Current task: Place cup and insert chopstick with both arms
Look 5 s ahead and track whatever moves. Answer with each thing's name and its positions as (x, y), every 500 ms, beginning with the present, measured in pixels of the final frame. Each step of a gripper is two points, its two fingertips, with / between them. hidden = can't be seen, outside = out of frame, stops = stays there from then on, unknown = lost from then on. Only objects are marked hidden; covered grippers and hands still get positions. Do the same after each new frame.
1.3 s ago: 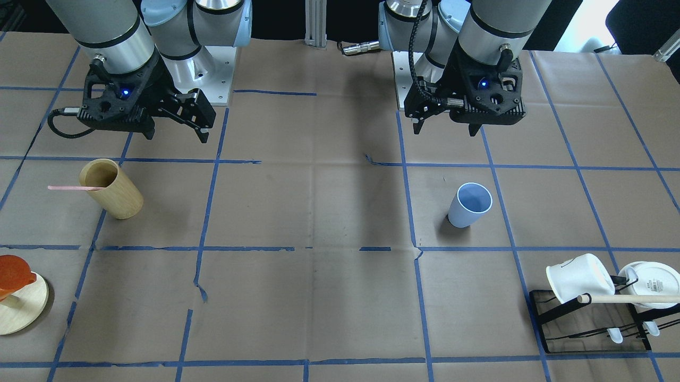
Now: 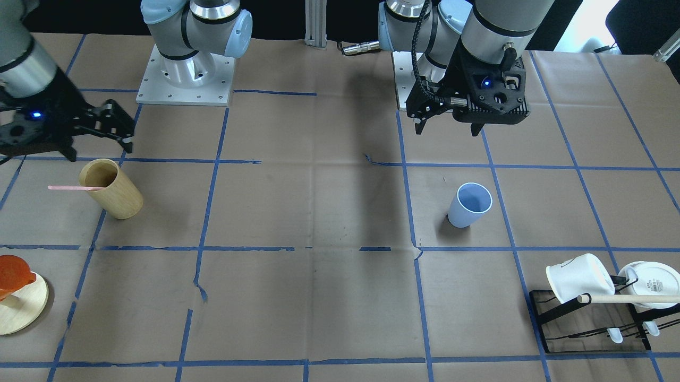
light blue cup: (470, 205) (470, 205) (470, 205) (470, 205) (470, 205) (470, 205) (470, 205) (471, 204) (474, 201) (476, 199) (436, 207)
robot's left gripper: (470, 133)/(420, 131) (489, 142)/(439, 139) (536, 150)/(489, 145) (543, 168)/(500, 164) (519, 187)/(481, 184) (510, 195)/(473, 193) (506, 199)/(472, 197) (494, 202)/(482, 201) (491, 202)/(489, 202) (498, 198)/(495, 198) (475, 188)/(472, 189)
robot's right gripper: (132, 150)/(80, 157) (78, 158)/(27, 160) (62, 190)/(21, 177) (67, 187)/(29, 170) (71, 195)/(32, 180) (74, 199)/(36, 186) (75, 198)/(40, 186) (75, 198)/(51, 189) (71, 195)/(64, 193) (69, 193)/(65, 192) (62, 190)/(58, 189)

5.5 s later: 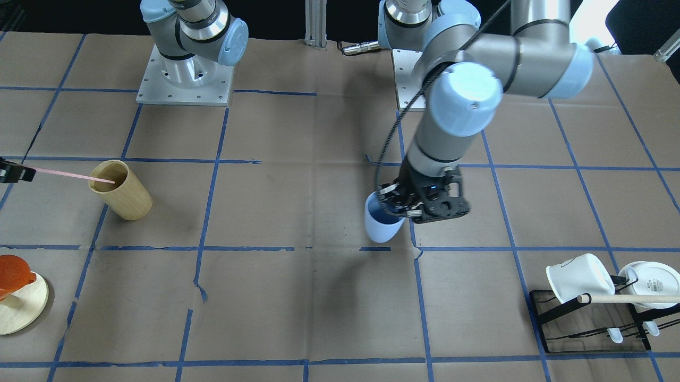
light blue cup: (384, 218) (342, 225) (311, 231) stops
pink chopstick: (70, 175) (55, 152) (59, 140) (110, 159) (159, 175) (199, 177) (236, 185) (271, 197) (297, 208) (293, 214) (290, 221)
robot's left gripper: (408, 208)/(405, 208) (345, 225)/(342, 226) (333, 226)/(331, 227) (331, 234)/(328, 234) (342, 231)/(316, 234) (357, 211)/(313, 214) (386, 171)/(339, 173) (448, 149)/(398, 148) (484, 129)/(436, 127) (494, 133)/(445, 133) (488, 133)/(439, 132)
robot's right gripper: (33, 176)/(28, 174) outside outside (35, 123)/(30, 122) (132, 148)/(127, 148) (181, 149)/(175, 148) (217, 157)/(211, 157) (264, 172)/(259, 172) (285, 187)/(280, 187) (290, 191)/(285, 191) (292, 193)/(287, 192)

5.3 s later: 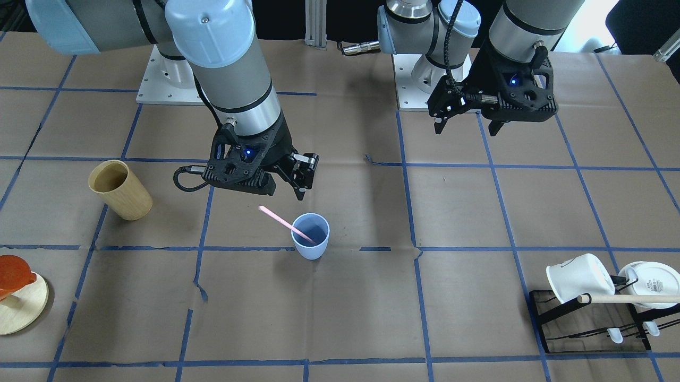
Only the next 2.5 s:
robot's right gripper: (298, 195)/(277, 192) (294, 200)/(249, 193) (212, 172)/(159, 164) (170, 141)/(117, 133) (183, 134)/(132, 128) (190, 135)/(140, 130)

